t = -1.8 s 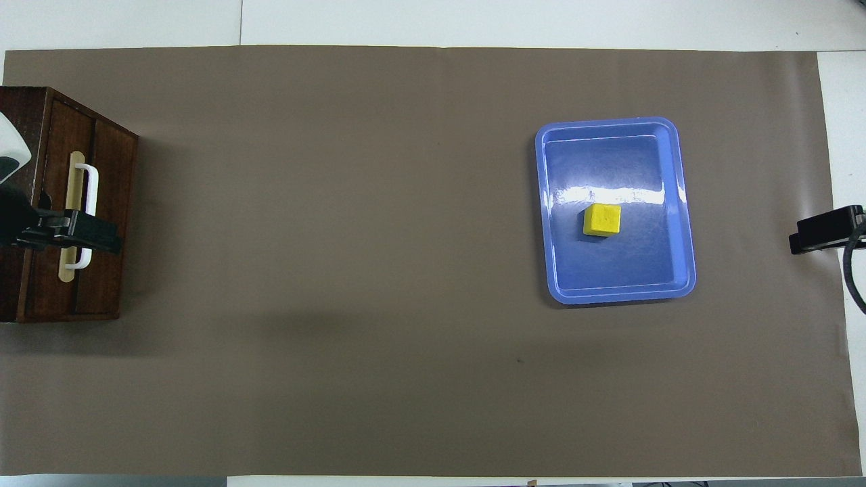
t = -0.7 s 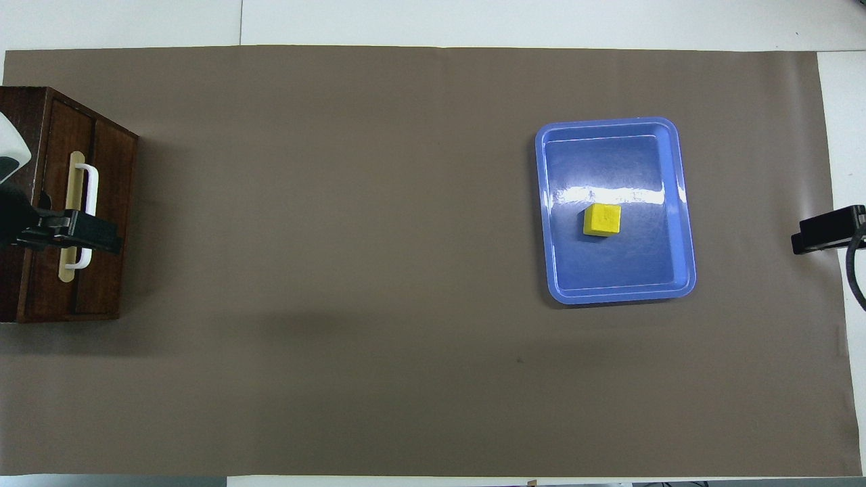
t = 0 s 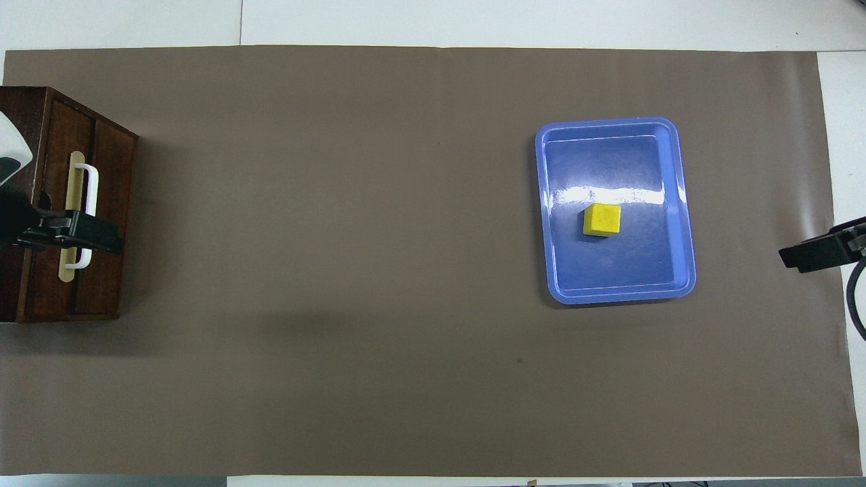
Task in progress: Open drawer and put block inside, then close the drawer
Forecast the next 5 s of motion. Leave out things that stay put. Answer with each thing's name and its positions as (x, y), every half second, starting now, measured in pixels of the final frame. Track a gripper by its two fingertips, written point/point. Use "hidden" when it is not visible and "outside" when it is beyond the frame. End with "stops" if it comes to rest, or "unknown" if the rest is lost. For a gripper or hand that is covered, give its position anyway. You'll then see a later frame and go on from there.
wooden drawer with white handle: (49, 214) (49, 214) (49, 214) (49, 214) (49, 214) (52, 214) (98, 215) (110, 215) stops
robot's left gripper: (118, 243)/(48, 240) (124, 239)/(53, 239) (124, 209)/(50, 200) (147, 190)/(82, 178) (143, 187)/(81, 171) (154, 191)/(94, 183) (244, 193)/(188, 193) (254, 200)/(198, 202) (242, 179)/(183, 189) (258, 173)/(208, 206) (235, 156)/(205, 206)
robot's right gripper: (860, 229)/(789, 256) (801, 207)/(757, 258) (742, 210)/(723, 269) (706, 217)/(708, 276) (674, 208)/(679, 264) (640, 212)/(644, 263) (631, 205)/(636, 254) (625, 203)/(631, 252) (620, 202)/(626, 251) (620, 195)/(626, 244) (616, 196)/(621, 244)

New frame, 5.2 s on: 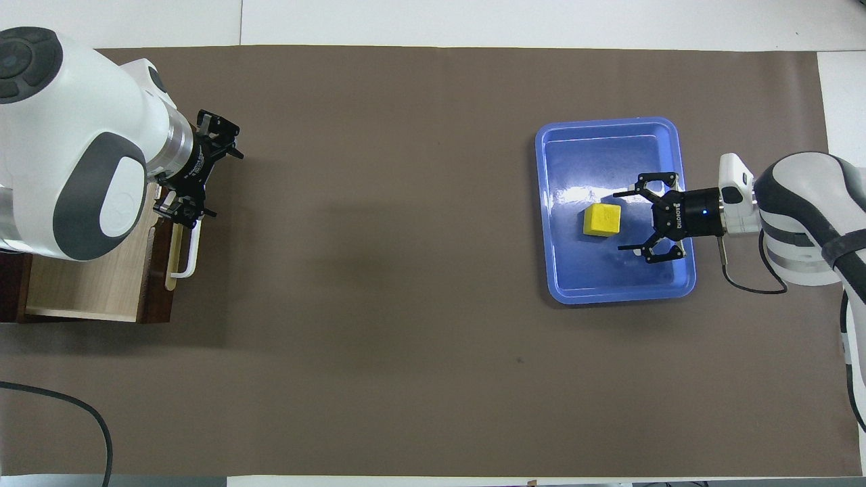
yellow block: (602, 221) (602, 221) (602, 221) (602, 216) (599, 207) (552, 190) (439, 184) (403, 191) (395, 191) stops
robot's left gripper: (237, 155)/(212, 208) (272, 162)/(259, 218) (316, 166)/(319, 227) (312, 195)/(310, 255) (322, 202)/(317, 258) (321, 192)/(318, 248) (324, 168)/(323, 227) (367, 155)/(365, 210) (372, 150)/(371, 206) (389, 157)/(385, 214) (385, 177)/(382, 211)
robot's right gripper: (614, 196)/(619, 244) (612, 199)/(617, 246) (609, 201)/(613, 247) (605, 211)/(607, 239) (606, 192)/(609, 222) (527, 169)/(527, 201) (450, 169)/(446, 202) (410, 175)/(407, 209) stops

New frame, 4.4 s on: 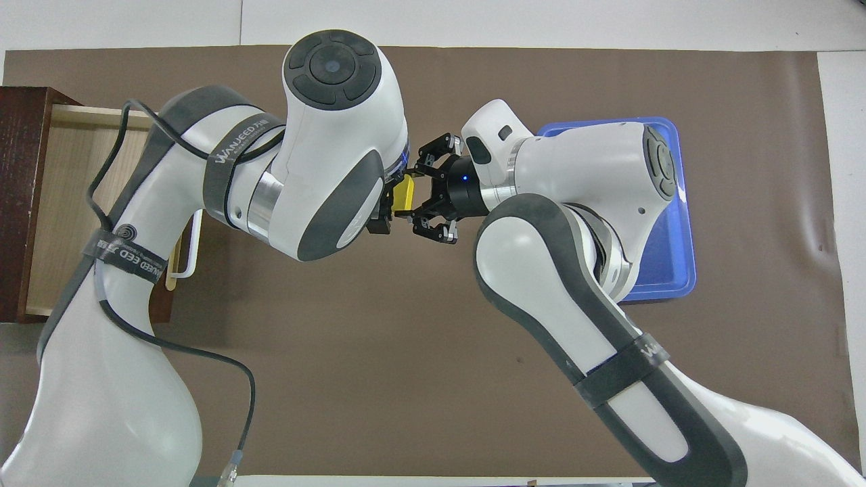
yellow block: (396, 193) (396, 194) (395, 196) (373, 193) (238, 172) (148, 171) (130, 200) (113, 228) hidden hidden hidden
wooden drawer with white handle: (110, 215) (110, 215) (110, 215) (110, 215) (110, 215) (110, 215) (110, 215) (110, 215) (95, 215) (79, 214) (61, 214)
robot's left gripper: (388, 156)/(385, 213) (385, 172)/(382, 212) (384, 178)/(381, 212) (382, 178)/(380, 212) (258, 157)/(254, 192) (99, 153)/(91, 188) (113, 197)/(108, 230) (104, 196)/(99, 243) (193, 183)/(179, 239) (180, 197)/(169, 250) (79, 198)/(71, 252)
robot's right gripper: (404, 176)/(401, 210) (404, 176)/(401, 210) (403, 177)/(400, 212) (409, 163)/(403, 222) (419, 161)/(413, 220) (485, 143)/(477, 200) (565, 130)/(549, 184) (657, 121)/(630, 176) (724, 158)/(679, 204) (809, 217)/(740, 235) (861, 237)/(780, 246)

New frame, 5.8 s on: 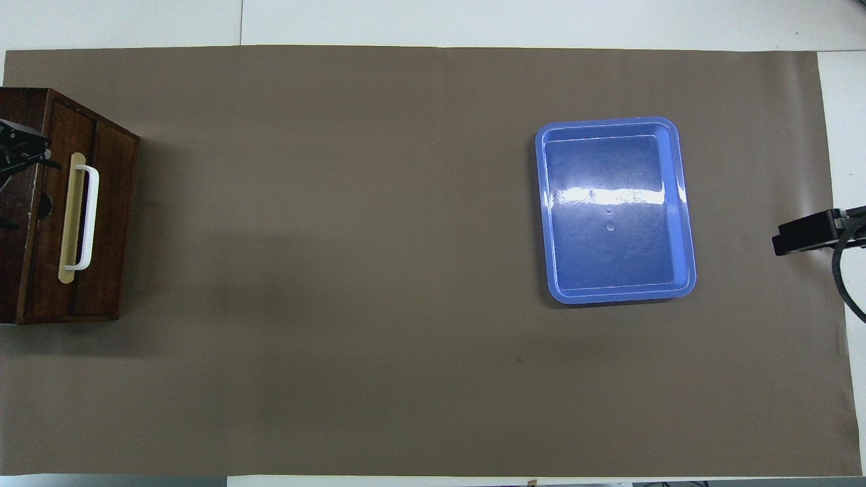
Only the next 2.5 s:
robot's left gripper: (71, 176)/(16, 220) (108, 203)/(42, 232) (148, 215)/(80, 232) (134, 220)/(64, 229) stops

